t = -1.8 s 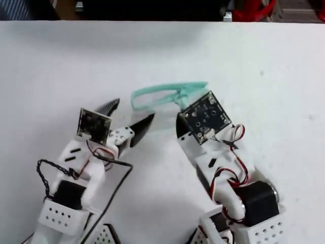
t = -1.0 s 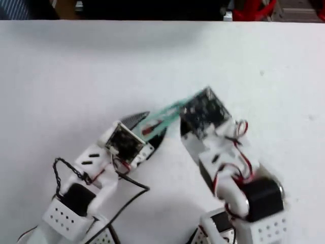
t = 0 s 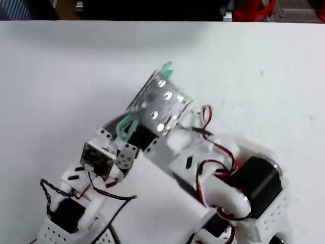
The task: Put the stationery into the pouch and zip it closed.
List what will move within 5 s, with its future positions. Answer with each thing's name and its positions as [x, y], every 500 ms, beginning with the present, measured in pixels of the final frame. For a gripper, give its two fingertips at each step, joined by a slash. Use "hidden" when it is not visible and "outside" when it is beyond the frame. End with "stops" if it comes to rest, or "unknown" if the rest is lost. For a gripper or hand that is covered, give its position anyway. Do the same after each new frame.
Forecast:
clear zip pouch with teal trim: [147, 103] [144, 103] [144, 104] [143, 105] [141, 104] [143, 103] [144, 103] [144, 103] [144, 103] [143, 105] [142, 110]
left gripper: [138, 111]/[143, 113] [133, 109]/[138, 112] [134, 109]/[138, 112] [134, 109]/[138, 112] [132, 109]/[137, 112] [133, 110]/[138, 113] [133, 110]/[137, 113] [133, 110]/[137, 112] [133, 109]/[137, 112] [131, 109]/[138, 112] [129, 108]/[141, 115]
right gripper: [127, 118]/[141, 103] [117, 133]/[140, 113] [141, 106]/[154, 94] [135, 111]/[144, 102] [130, 116]/[134, 112] [120, 130]/[124, 126] [118, 137]/[122, 133] [116, 142]/[120, 138] [115, 148]/[119, 143] [116, 148]/[119, 143] [119, 140]/[123, 136]

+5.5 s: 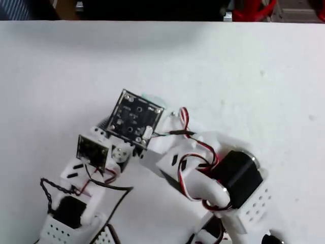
clear zip pouch with teal trim: [140, 115] [160, 115] [165, 122] [164, 128] [156, 127] [155, 117] [153, 117] [147, 120] [138, 125] [129, 129] [126, 131]
left gripper: [126, 108]/[143, 118] [127, 107]/[144, 118] [129, 110]/[149, 122] [138, 120]/[167, 137] [138, 125]/[165, 142] [133, 131]/[158, 145] [144, 122]/[163, 133] [138, 121]/[146, 126] [111, 111]/[118, 113] [83, 100]/[89, 101] [77, 94]/[83, 94]
right gripper: [123, 132]/[126, 128] [157, 116]/[180, 96] [151, 118]/[160, 108] [160, 121]/[164, 117] [161, 125]/[165, 122] [162, 127]/[166, 124] [157, 129]/[160, 126] [153, 136]/[157, 132] [162, 149]/[165, 144] [171, 162]/[174, 156] [177, 152]/[187, 141]

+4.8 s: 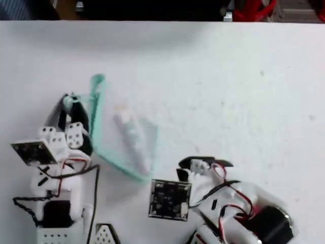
clear zip pouch with teal trim: [123, 132] [130, 128] [136, 128] [138, 128] [139, 132] [138, 141] [130, 145] [127, 148] [124, 136] [131, 134] [140, 134]
left gripper: [67, 94]/[73, 94] [92, 94]/[98, 95] [107, 99]/[113, 100] [110, 100]/[116, 102] [106, 98]/[123, 104] [99, 92]/[108, 94] [81, 89]/[87, 90] [69, 86]/[75, 86] [77, 87]/[83, 88] [94, 93]/[100, 94] [113, 98]/[120, 101]
right gripper: [177, 169]/[179, 163] [178, 126]/[198, 109] [123, 110]/[150, 88] [116, 103]/[136, 89] [121, 106]/[129, 100] [136, 146]/[141, 138] [139, 162]/[144, 151] [151, 171]/[154, 162] [161, 158]/[167, 143] [141, 127]/[154, 110] [112, 116]/[131, 98]

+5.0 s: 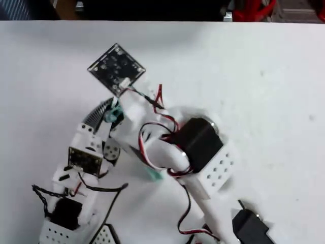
clear zip pouch with teal trim: [140, 134] [155, 122] [187, 116] [173, 144] [163, 150] [169, 146] [172, 144] stops
left gripper: [113, 98]/[120, 101] [103, 101]/[129, 107] [91, 104]/[119, 105] [92, 103]/[118, 103] [91, 104]/[112, 104] [86, 108]/[97, 108] [71, 129]/[75, 130] [40, 177]/[44, 177] [41, 176]/[45, 177] [63, 144]/[67, 144] [77, 129]/[81, 129]
right gripper: [112, 116]/[131, 98] [142, 88]/[147, 84] [223, 86]/[228, 85] [211, 117]/[217, 116] [200, 121]/[206, 119] [206, 114]/[214, 109] [215, 126]/[222, 121] [225, 167]/[231, 163] [222, 168]/[227, 165] [210, 142]/[215, 141] [202, 133]/[207, 133]

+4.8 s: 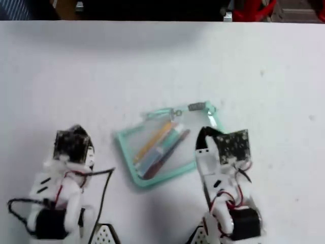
left gripper: [76, 125]/[80, 125] [79, 134]/[83, 135] [82, 143]/[86, 144] [84, 149]/[88, 150] stops
right gripper: [203, 127]/[208, 127] [201, 143]/[205, 141] [199, 158]/[203, 156] [198, 167]/[202, 165] stops

